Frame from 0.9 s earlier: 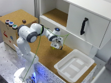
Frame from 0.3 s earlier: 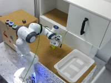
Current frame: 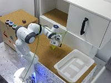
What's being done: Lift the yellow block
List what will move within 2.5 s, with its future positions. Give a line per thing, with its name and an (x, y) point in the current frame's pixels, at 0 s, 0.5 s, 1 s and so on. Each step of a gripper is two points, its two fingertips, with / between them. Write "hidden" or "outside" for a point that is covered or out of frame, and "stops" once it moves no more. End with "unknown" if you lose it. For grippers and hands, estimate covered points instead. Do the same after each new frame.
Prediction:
gripper: (56, 43)/(52, 42) (57, 43)/(52, 41) (57, 45)/(52, 43) (56, 46)/(51, 43) (55, 46)/(52, 43) (55, 45)/(53, 44)

